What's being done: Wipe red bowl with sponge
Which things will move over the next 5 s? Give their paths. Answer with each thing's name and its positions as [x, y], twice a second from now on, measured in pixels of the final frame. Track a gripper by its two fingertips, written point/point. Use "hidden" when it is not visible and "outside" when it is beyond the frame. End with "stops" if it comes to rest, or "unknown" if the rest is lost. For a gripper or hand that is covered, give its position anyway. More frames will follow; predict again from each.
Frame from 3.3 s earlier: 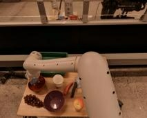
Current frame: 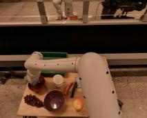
red bowl: [37, 84] [37, 84] [37, 84] [37, 84] [37, 84] [37, 84] [36, 84] [35, 85] [34, 86] stops
blue sponge cloth: [31, 80] [31, 81] [33, 82] [35, 83] [37, 82] [39, 80] [36, 79] [33, 79] [30, 81] [29, 85] [30, 87]
robot's right gripper: [35, 78]/[33, 80] [34, 79]/[34, 80] [36, 81]/[35, 81] [37, 82]/[36, 82] [39, 81]/[38, 82] [42, 78]/[41, 78] [41, 76]/[40, 77] [35, 77]/[35, 78] [32, 79]/[32, 79] [32, 85]/[31, 85] [34, 85]/[33, 85]

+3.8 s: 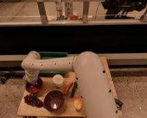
red bowl: [34, 86] [34, 85] [34, 86] [34, 86] [34, 86] [34, 86] [34, 85] [32, 85] stops
blue sponge cloth: [30, 79] [29, 84] [30, 87] [33, 86] [35, 83] [32, 81] [29, 81] [25, 86] [28, 85] [32, 83] [31, 80]
robot's right gripper: [33, 78]/[33, 78] [32, 83]/[31, 83] [33, 85]/[32, 86] [36, 83]/[36, 84] [39, 81]/[39, 82] [36, 79]/[36, 80] [32, 80]/[31, 81] [28, 84]/[27, 85] [31, 84]/[31, 84] [35, 81]/[35, 82] [34, 78]/[33, 78]

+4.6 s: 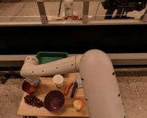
blue sponge cloth: [33, 82] [30, 80] [27, 80] [27, 82] [26, 85] [26, 86] [29, 84] [30, 82] [29, 80] [27, 82] [24, 86]
robot's right gripper: [36, 80]/[35, 81] [33, 77]/[32, 78] [31, 79]/[30, 80] [27, 83]/[26, 84] [27, 84]/[26, 85] [29, 83]/[28, 84] [32, 82]/[31, 83] [34, 79]/[33, 80] [34, 77]/[33, 78] [30, 79]/[29, 80] [27, 83]/[26, 84]

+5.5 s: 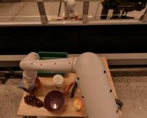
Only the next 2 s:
blue sponge cloth: [26, 86] [30, 84] [32, 81] stops
robot's right gripper: [31, 84]/[30, 84] [34, 82]/[33, 82] [35, 78]/[35, 79] stops

